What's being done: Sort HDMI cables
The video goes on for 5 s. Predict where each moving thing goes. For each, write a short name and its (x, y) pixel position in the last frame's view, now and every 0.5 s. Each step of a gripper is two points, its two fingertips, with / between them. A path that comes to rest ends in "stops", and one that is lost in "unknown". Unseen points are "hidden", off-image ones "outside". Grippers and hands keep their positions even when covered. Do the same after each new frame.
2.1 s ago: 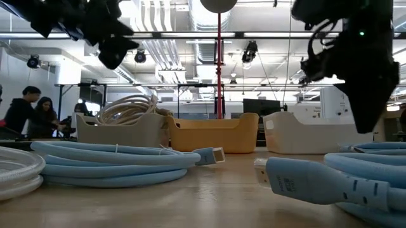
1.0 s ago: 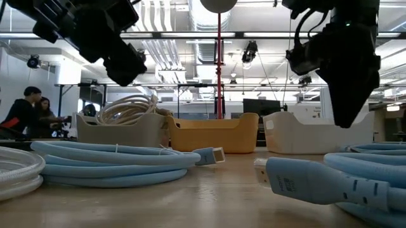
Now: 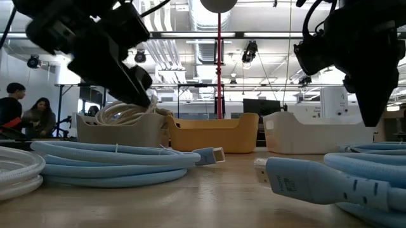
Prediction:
light blue coiled HDMI cable: (119, 164) (119, 164) (150, 134) (189, 97) (208, 94) (214, 114) (211, 128) (213, 126) (212, 125) (213, 130) (214, 133)
robot's left gripper: (150, 103)/(139, 94) (163, 138)/(154, 134) (155, 168)/(150, 169) (189, 101)/(190, 101) (210, 63)/(211, 64) (207, 97)/(209, 99) (206, 113)/(207, 115) (206, 103)/(210, 109) (198, 103)/(202, 112) (206, 71)/(212, 74) (202, 64)/(207, 67)
robot's right gripper: (370, 120)/(372, 125) (357, 120)/(358, 125) (348, 121)/(349, 125) (341, 121)/(341, 125) (333, 121)/(333, 124) (334, 125)/(334, 127) (332, 125)/(332, 127) (310, 112)/(309, 116) (290, 100)/(285, 103) (283, 75)/(276, 85) (379, 127)/(352, 140)

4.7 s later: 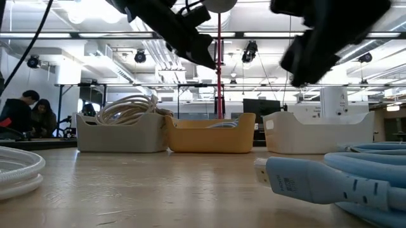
light blue coiled HDMI cable: (352, 187) (354, 189) (356, 185) (314, 146) (242, 99) (217, 97) (217, 109) (218, 118) (217, 124) stops
robot's left gripper: (205, 65)/(211, 67) (200, 63)/(205, 66) (196, 62)/(201, 65) (176, 39)/(180, 38) (165, 28)/(168, 26) (160, 32)/(164, 31) (157, 38)/(161, 38) (153, 46)/(157, 48) stops
robot's right gripper: (309, 68)/(296, 84) (392, 162)/(362, 167) (405, 201)/(381, 195) (317, 127)/(313, 127) (228, 69)/(229, 68) (229, 87)/(230, 86) (228, 100)/(229, 99) (225, 105)/(228, 103) (221, 103)/(225, 100) (248, 75)/(252, 72) (336, 109)/(341, 105)

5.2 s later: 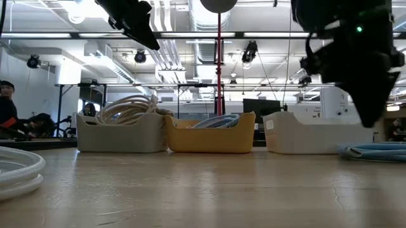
light blue coiled HDMI cable: (377, 151) (379, 151) (382, 151) (362, 127) (265, 63) (240, 80) (219, 98) (214, 117) (210, 120) stops
robot's left gripper: (152, 46)/(157, 47) (152, 46)/(157, 47) (153, 46)/(158, 47) (151, 55)/(154, 55) (148, 62)/(152, 61) stops
robot's right gripper: (370, 126)/(375, 121) (403, 152)/(401, 147) outside/(405, 165) (362, 125)/(362, 125) (261, 54)/(261, 55) (211, 57)/(212, 58) (206, 97)/(207, 97) (202, 124)/(204, 124) (198, 111)/(204, 111) (222, 91)/(226, 93) (330, 104)/(332, 102)

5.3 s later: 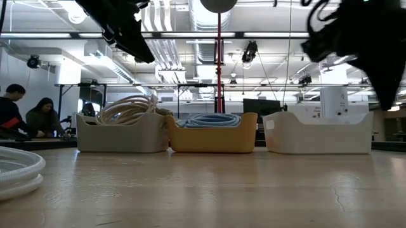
white coiled HDMI cable: hidden hidden hidden hidden hidden (306, 60) (301, 79) (312, 111) (314, 121) (316, 128) (317, 131)
robot's left gripper: (149, 59)/(152, 59) (149, 59)/(153, 58) (157, 51)/(161, 50) (158, 50)/(162, 48) (159, 49)/(163, 48) (161, 47)/(164, 46) (161, 47)/(164, 46) (161, 47)/(164, 46) (161, 47)/(164, 46) (161, 47)/(164, 46) (163, 47)/(163, 40)
robot's right gripper: (388, 109)/(389, 106) outside outside outside (395, 99)/(395, 99) (285, 42)/(285, 42) (294, 83)/(295, 83) (296, 112)/(297, 111) (297, 117)/(299, 116) (287, 112)/(294, 109) (252, 84)/(259, 83)

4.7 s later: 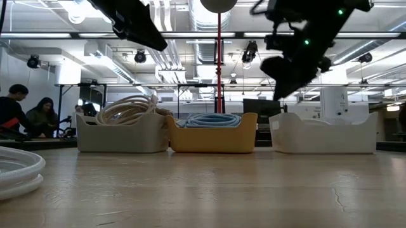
white coiled HDMI cable: (19, 172) (19, 172) (19, 172) (20, 173) (28, 172) (124, 129) (152, 117) (158, 115) (168, 111) (179, 107) (183, 106)
robot's left gripper: (161, 48)/(165, 45) (151, 51)/(145, 39) (69, 75)/(40, 48) (23, 166)/outside (28, 172)/(11, 171) (152, 100)/(151, 101) (174, 77)/(174, 78) (170, 80)/(170, 81) (174, 74)/(173, 75) (183, 63)/(183, 64) (184, 63)/(184, 64)
robot's right gripper: (276, 101)/(283, 98) (241, 77)/(247, 76) (239, 78)/(245, 77) (239, 78)/(245, 77) (237, 79)/(242, 79) (206, 73)/(209, 78) (195, 81)/(198, 90) (202, 71)/(205, 82) (196, 84)/(202, 91) (196, 85)/(201, 91) (198, 88)/(199, 89)

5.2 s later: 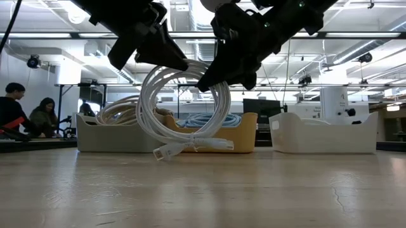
white coiled HDMI cable: (184, 106) (228, 95) (298, 72) (311, 96) (314, 108) (317, 113) (320, 119) stops
robot's left gripper: (184, 62)/(184, 65) (177, 58)/(180, 64) (175, 58)/(178, 65) (177, 65)/(181, 71) (177, 65)/(181, 72) (184, 73)/(186, 78) (175, 44)/(176, 44) (133, 19)/(133, 19) (110, 31)/(110, 31) (97, 33)/(97, 33) (95, 40)/(95, 40)
robot's right gripper: (199, 88)/(199, 89) (235, 77)/(235, 78) (303, 58)/(303, 59) (320, 83)/(321, 84) (323, 98)/(324, 98) (323, 88)/(328, 89) (306, 53)/(311, 56) (284, 43)/(284, 43) (304, 9)/(304, 9) (329, 13)/(329, 13) (341, 20)/(341, 20)

